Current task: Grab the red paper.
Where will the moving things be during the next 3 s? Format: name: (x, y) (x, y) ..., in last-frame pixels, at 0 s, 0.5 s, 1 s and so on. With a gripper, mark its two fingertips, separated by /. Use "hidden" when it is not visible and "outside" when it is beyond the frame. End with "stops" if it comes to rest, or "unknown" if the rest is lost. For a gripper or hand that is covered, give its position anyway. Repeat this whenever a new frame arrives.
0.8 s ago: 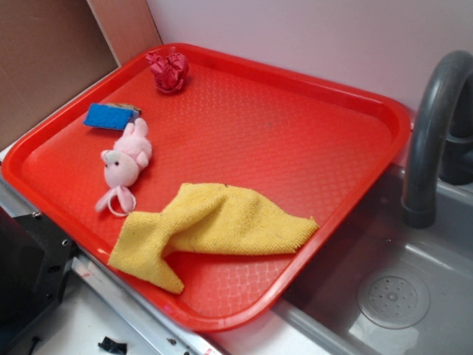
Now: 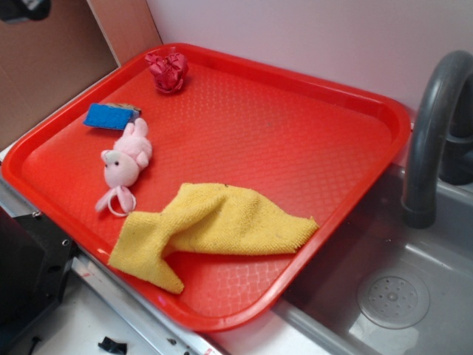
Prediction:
robot's right gripper: outside/(34, 10) (68, 34)/(124, 2) (108, 46)/(156, 15) (137, 69)/(180, 45) (156, 70)/(196, 51) (169, 67)/(197, 56) (164, 61)/(192, 50)

